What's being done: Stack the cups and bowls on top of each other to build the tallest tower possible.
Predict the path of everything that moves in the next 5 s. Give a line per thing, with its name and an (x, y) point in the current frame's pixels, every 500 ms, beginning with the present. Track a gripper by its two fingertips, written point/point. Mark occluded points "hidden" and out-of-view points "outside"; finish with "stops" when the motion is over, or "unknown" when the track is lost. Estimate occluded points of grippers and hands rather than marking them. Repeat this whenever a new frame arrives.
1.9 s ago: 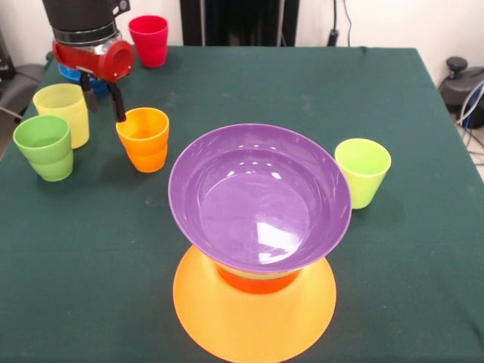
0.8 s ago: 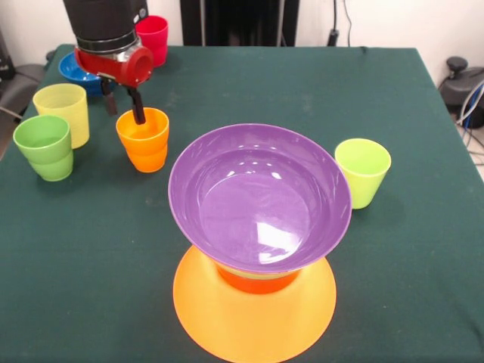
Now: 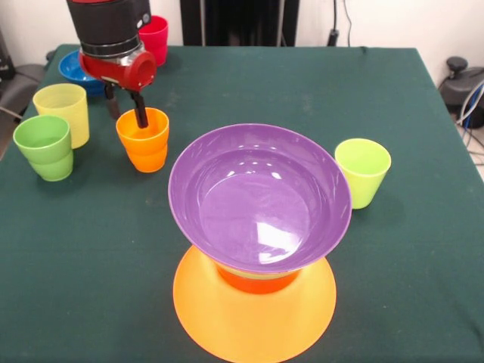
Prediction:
orange cup: (144, 139) (144, 139) (142, 138) (142, 134) (135, 113) (132, 88) (155, 58) (186, 37) (212, 27) (248, 35) (291, 68)
gripper: (141, 127)/(121, 120) (131, 125)/(119, 121) (125, 122)/(125, 122) (125, 118)/(125, 118) (118, 98)/(118, 98) (112, 69)/(112, 69) (128, 37)/(128, 37) (159, 6)/(159, 6) outside outside (248, 26)/(248, 26)

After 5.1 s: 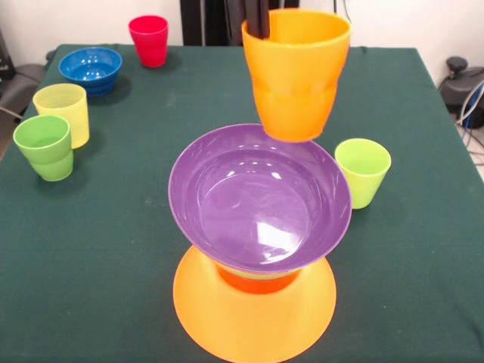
orange cup: (296, 72) (281, 119) (250, 154) (235, 169) (243, 162) (243, 154) (243, 157) (244, 158) (250, 159) (275, 161) (282, 162)
gripper: (253, 36)/(253, 36) (245, 89)/(245, 89) (216, 126)/(216, 126) (200, 142)/(200, 142) (215, 137)/(215, 137) (215, 126)/(215, 126) (214, 131)/(214, 131) (215, 132)/(215, 132) (219, 133)/(219, 133) (245, 134)/(245, 134) (253, 130)/(253, 130)

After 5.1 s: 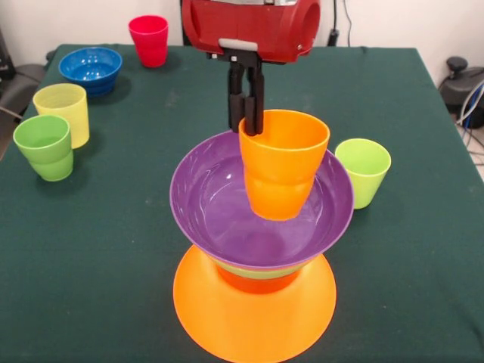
orange cup: (282, 163) (266, 183) (259, 189) (251, 174) (250, 169) (253, 168) (256, 168) (256, 168) (260, 168) (267, 168) (268, 169)
gripper: (250, 131)/(250, 131) (234, 154)/(234, 154) (230, 161)/(230, 161) (223, 145)/(223, 145) (223, 141)/(223, 141) (225, 141)/(225, 141) (226, 140)/(226, 140) (225, 140)/(225, 140) (230, 141)/(230, 141) (237, 141)/(237, 141) (237, 141)/(237, 141)

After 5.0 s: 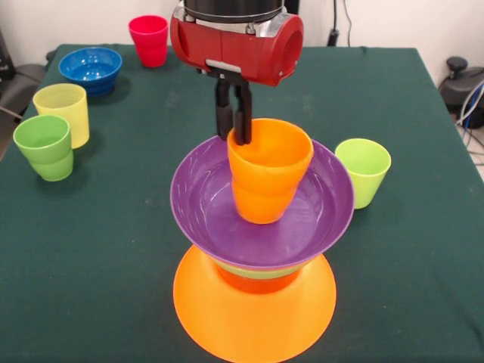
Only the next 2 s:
orange cup: (268, 169) (253, 182) stops
gripper: (237, 141)/(237, 141) (255, 147)/(219, 135) (256, 147)/(219, 135) (258, 139)/(222, 127) (258, 116)/(220, 105)

